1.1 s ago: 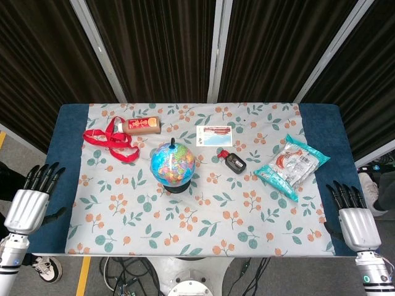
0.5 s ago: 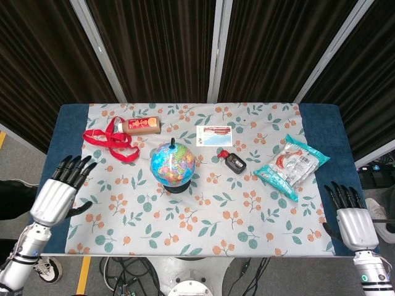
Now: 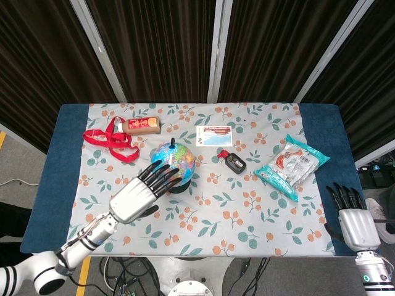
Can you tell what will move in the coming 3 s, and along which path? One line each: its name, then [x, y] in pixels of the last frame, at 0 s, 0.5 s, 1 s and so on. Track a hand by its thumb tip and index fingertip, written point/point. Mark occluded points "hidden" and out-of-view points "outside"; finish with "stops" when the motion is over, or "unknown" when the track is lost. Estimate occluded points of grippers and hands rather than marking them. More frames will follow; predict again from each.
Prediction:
left robot hand: [157, 208]/[181, 179] [163, 210]/[187, 182] [154, 208]/[175, 178] [132, 203]/[148, 170] [130, 202]/[144, 167] [152, 205]/[171, 173] [155, 206]/[176, 175]

